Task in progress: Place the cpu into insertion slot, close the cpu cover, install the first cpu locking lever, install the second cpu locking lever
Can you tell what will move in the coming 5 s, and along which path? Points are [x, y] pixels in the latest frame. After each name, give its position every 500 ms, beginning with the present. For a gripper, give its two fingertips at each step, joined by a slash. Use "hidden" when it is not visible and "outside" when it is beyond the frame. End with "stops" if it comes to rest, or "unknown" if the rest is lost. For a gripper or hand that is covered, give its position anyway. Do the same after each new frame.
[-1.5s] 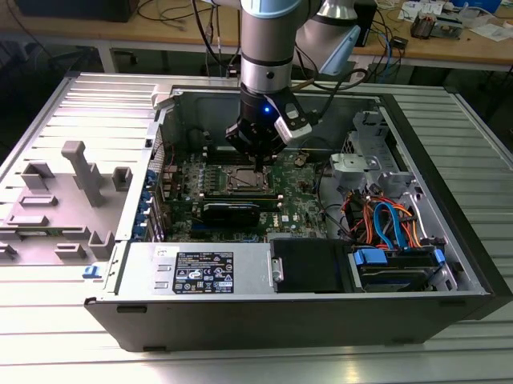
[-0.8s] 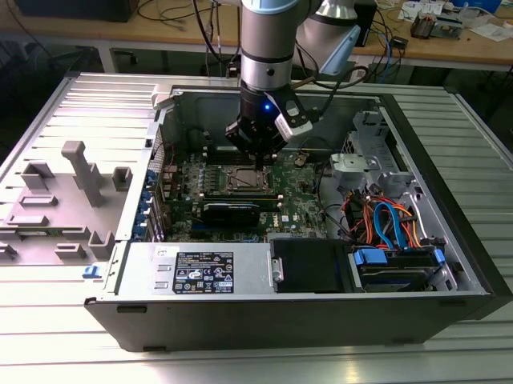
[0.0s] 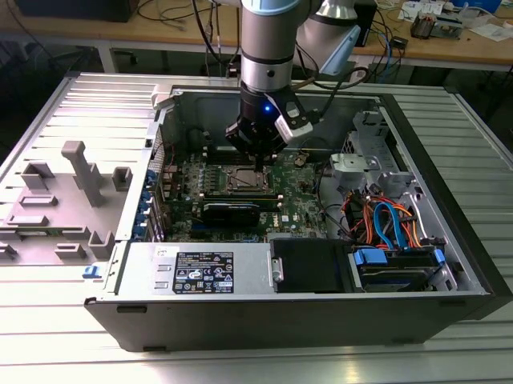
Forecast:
gripper: [259, 169]/[259, 169] [259, 166]/[259, 166] [259, 168]/[259, 168] [260, 174]/[259, 174] [260, 177]/[260, 177] [260, 177]/[260, 177] [257, 178]/[256, 178] [253, 181]/[253, 181] stops

